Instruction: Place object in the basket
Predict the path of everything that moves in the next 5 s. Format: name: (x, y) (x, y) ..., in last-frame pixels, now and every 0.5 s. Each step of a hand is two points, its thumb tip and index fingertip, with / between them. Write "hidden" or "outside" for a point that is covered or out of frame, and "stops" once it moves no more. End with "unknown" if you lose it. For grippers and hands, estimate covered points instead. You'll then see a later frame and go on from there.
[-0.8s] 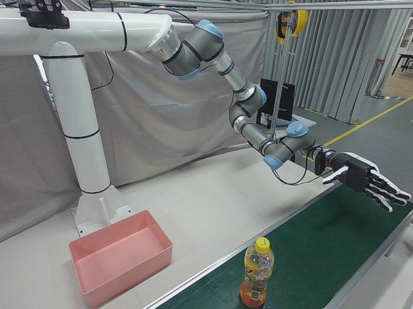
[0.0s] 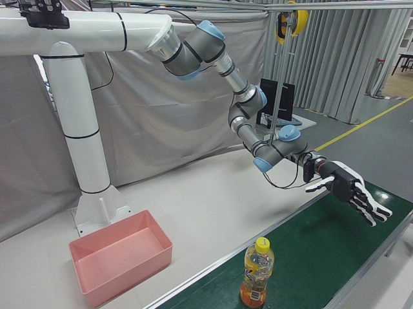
orange drink bottle with yellow cap: (257, 274) (257, 274) (257, 274) (257, 274) (257, 274) (257, 274) (257, 274) (257, 270) (257, 264) (220, 254) (176, 244)
five-fingered robot hand: (307, 191)/(391, 213) (288, 201)/(373, 235) (270, 212)/(354, 257) (251, 223)/(336, 278) (235, 236)/(316, 297) (230, 242)/(311, 302) (227, 247)/(307, 307) (228, 251)/(287, 297) (232, 256)/(260, 279) (197, 246)/(216, 269) (156, 235)/(169, 260)

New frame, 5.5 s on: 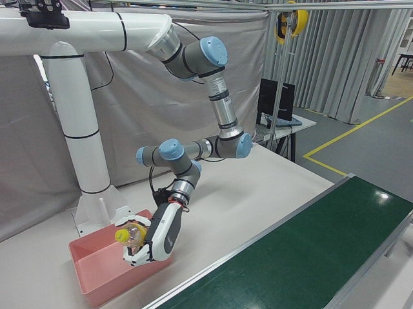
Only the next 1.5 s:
orange drink bottle with yellow cap: (135, 235) (122, 242) (109, 250) (101, 254)
five-fingered robot hand: (116, 224)/(125, 251) (110, 215)/(112, 253) (104, 206)/(99, 255) (101, 201)/(92, 256)

